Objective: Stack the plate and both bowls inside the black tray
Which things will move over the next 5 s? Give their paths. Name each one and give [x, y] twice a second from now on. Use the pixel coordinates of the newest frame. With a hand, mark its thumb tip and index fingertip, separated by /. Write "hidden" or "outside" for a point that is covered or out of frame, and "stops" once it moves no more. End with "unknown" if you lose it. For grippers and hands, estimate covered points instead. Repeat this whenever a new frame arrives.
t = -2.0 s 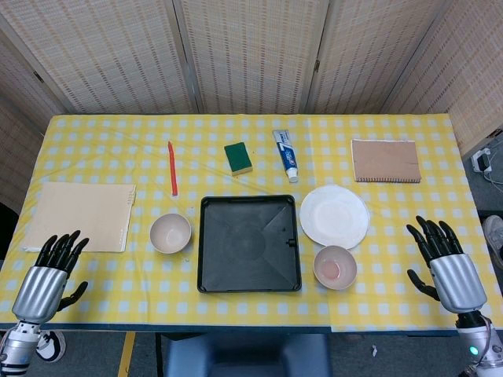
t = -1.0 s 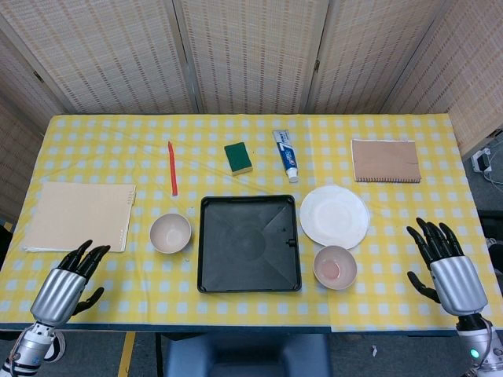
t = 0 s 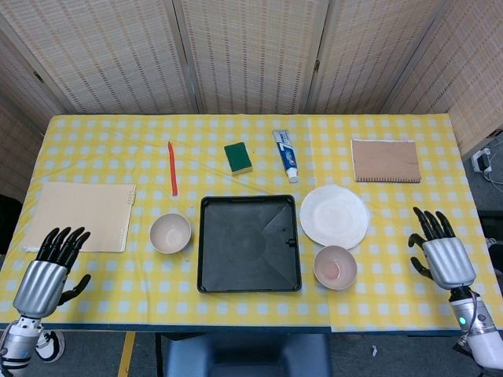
white paper plate: [335, 217] [335, 217] [335, 217] [335, 217] [334, 216] [333, 213] [329, 208] [280, 227] [251, 240] stops
left robot hand: [89, 276]/[89, 233] [86, 274]/[84, 231] [82, 275]/[81, 232] [82, 276]/[81, 232] [83, 276]/[82, 232] [82, 275]/[81, 231] [82, 276]/[81, 232] [78, 275]/[75, 230] [74, 274]/[70, 229] stops
right robot hand: [412, 258]/[410, 245] [385, 252]/[383, 240] [363, 251]/[360, 241] [352, 249]/[350, 240] [349, 248]/[347, 240] [351, 241]/[351, 234] [354, 238]/[353, 231] [304, 247]/[302, 242] [274, 253]/[270, 250] [272, 254]/[258, 242] [274, 255]/[251, 236]

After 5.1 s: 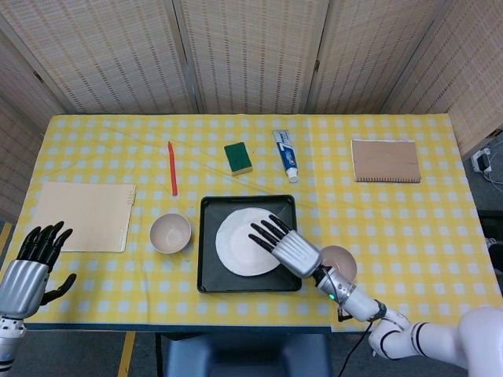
beige bowl with sticker: [335, 268] [335, 268] [335, 268] [335, 268] [335, 267] [335, 264] [330, 258] [303, 246] [267, 240] [258, 236] [255, 234]
left robot hand: [75, 275]/[72, 230] [77, 276]/[75, 231] [78, 275]/[77, 230] [81, 275]/[81, 231] [79, 273]/[80, 231] [73, 269]/[77, 231] [75, 269]/[81, 232] [72, 269]/[77, 232] [70, 267]/[74, 230] stops
right robot hand: [275, 255]/[249, 235] [288, 255]/[255, 225] [335, 276]/[319, 255] [360, 293]/[354, 280] [356, 292]/[353, 283] [346, 286]/[345, 280] [341, 279]/[340, 273] [316, 267]/[314, 262] [281, 258]/[279, 254] [271, 254]/[269, 250] [269, 252]/[254, 235]

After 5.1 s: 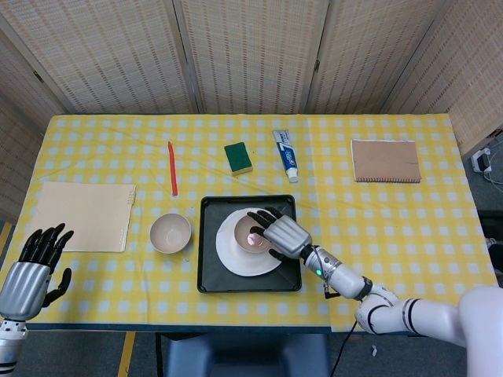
plain beige bowl: [171, 233] [171, 233] [171, 233] [171, 233] [171, 233] [171, 233] [171, 233] [171, 233] [171, 232] [174, 228] [183, 226]
left robot hand: [68, 269]/[72, 232] [73, 269]/[78, 231] [86, 268]/[92, 233] [98, 267]/[105, 231] [123, 270]/[134, 237] [141, 266]/[150, 247] [153, 262]/[160, 246] [161, 259]/[168, 245] [165, 256]/[169, 247] [168, 251]/[169, 246] [174, 249]/[174, 245]
right robot hand: [270, 251]/[251, 232] [297, 249]/[275, 216] [384, 258]/[378, 218] [404, 258]/[402, 216] [404, 260]/[403, 217] [405, 259]/[403, 217] [406, 258]/[404, 216] [407, 258]/[405, 216] [408, 258]/[407, 216] [407, 260]/[405, 217] [405, 263]/[401, 220]

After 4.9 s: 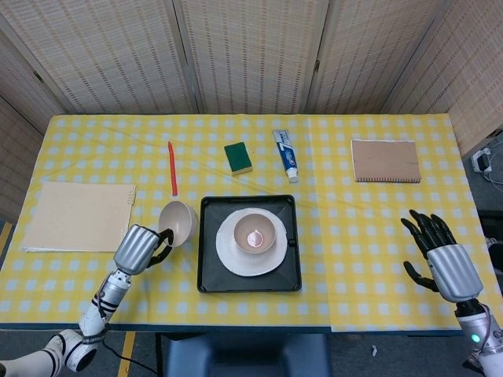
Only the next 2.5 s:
plain beige bowl: [178, 224] [201, 233] [223, 231] [246, 230] [251, 230] [254, 231]
left robot hand: [171, 247]/[171, 243] [187, 255]/[189, 251] [208, 252]/[211, 247] [231, 250]/[234, 246] [236, 249]/[239, 244] [239, 250]/[248, 241]
right robot hand: [405, 262]/[402, 219] [404, 267]/[401, 224] [406, 268]/[404, 224] [410, 266]/[408, 222] [411, 266]/[411, 222] [406, 273]/[402, 228]

